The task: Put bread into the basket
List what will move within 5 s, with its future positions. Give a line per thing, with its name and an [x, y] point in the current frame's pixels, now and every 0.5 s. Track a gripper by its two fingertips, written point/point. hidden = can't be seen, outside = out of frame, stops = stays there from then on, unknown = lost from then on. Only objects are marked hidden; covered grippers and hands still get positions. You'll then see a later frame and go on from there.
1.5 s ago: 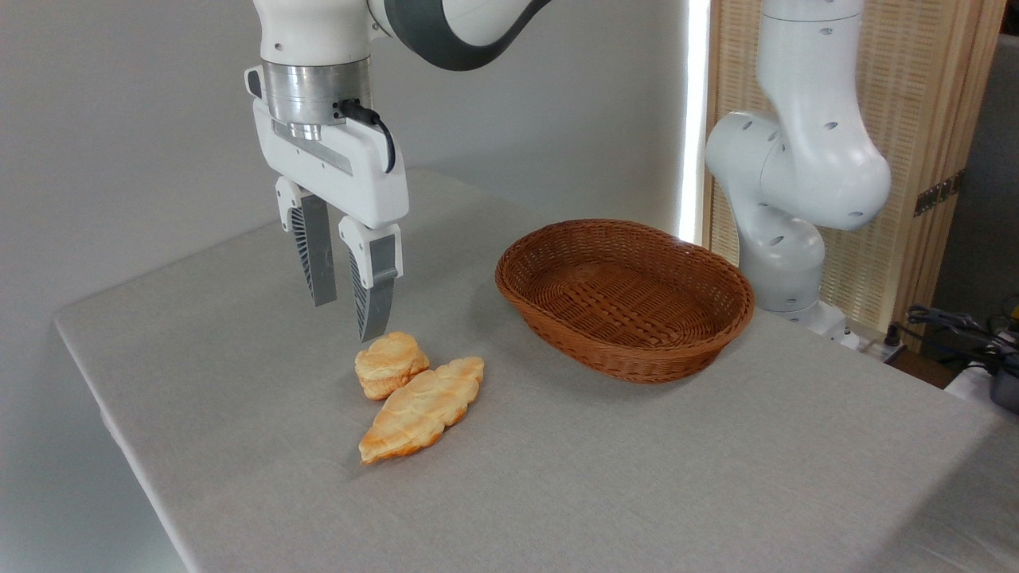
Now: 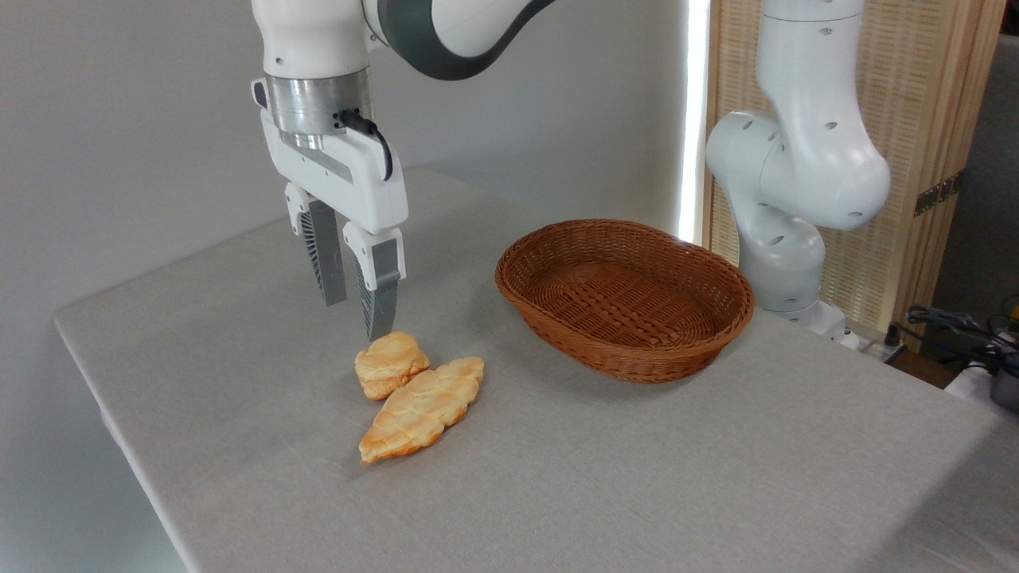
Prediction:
small round bread roll: [390, 366] [390, 366] [390, 366] [390, 368] [388, 368] [390, 366] [389, 365] [387, 363] [387, 363] [390, 361] [444, 316]
white gripper with gray fingers: [336, 302]/[380, 337] [353, 321]/[392, 357] [363, 336]/[397, 372] [365, 341]/[398, 377] [361, 341]/[395, 377] [363, 344]/[395, 379] [368, 350]/[399, 380] [371, 357]/[396, 379] [371, 357]/[395, 377] [376, 357]/[395, 371] [428, 312]/[450, 324]

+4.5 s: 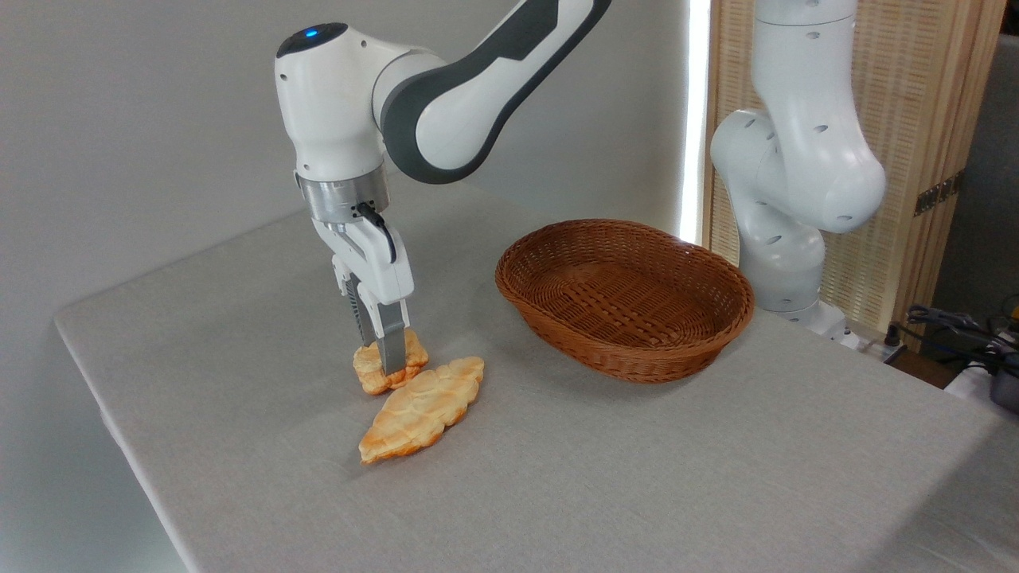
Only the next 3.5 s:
small round bread roll: [390, 361] [444, 316] [497, 271] [551, 226] [569, 255] [584, 279] stops
white gripper with gray fingers: [376, 357]/[395, 371] [428, 312]/[450, 324] [481, 267]/[504, 277] [533, 223]/[559, 231] [534, 233]/[566, 245] [515, 241]/[553, 259] [416, 244]/[462, 273] [348, 266]/[400, 303]

